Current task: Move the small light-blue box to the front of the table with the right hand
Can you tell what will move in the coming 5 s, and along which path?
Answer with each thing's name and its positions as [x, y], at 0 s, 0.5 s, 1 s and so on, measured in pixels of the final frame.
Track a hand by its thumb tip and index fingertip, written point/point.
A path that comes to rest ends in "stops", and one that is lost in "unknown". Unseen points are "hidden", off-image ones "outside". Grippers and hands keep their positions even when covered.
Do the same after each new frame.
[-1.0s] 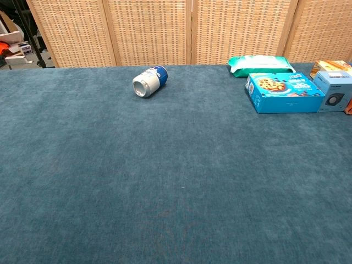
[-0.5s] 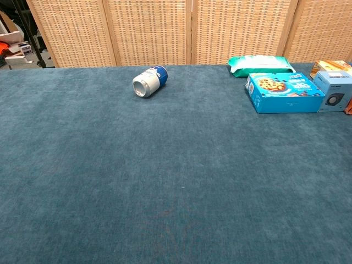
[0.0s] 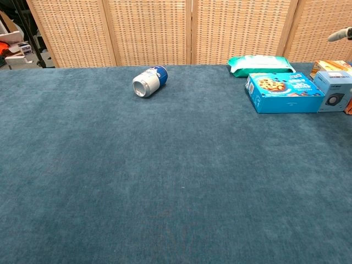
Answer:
small light-blue speaker box: [333, 91] [333, 91] [334, 93] [330, 72] [339, 105] [351, 168] [333, 164] [332, 162] [332, 162] [329, 160] [330, 172]
bright blue cookie box: [284, 92] [284, 92] [282, 92] [275, 91] stops
right robot hand: [351, 74]/[329, 40] [338, 87]/[323, 49] [325, 101]/[319, 74] [327, 83]/[319, 53] [345, 120]/[327, 87] [351, 179]/[349, 154] [351, 168]/[303, 128] [351, 151]/[305, 109] [351, 170]/[308, 125] [348, 175]/[312, 131] [351, 180]/[310, 143]

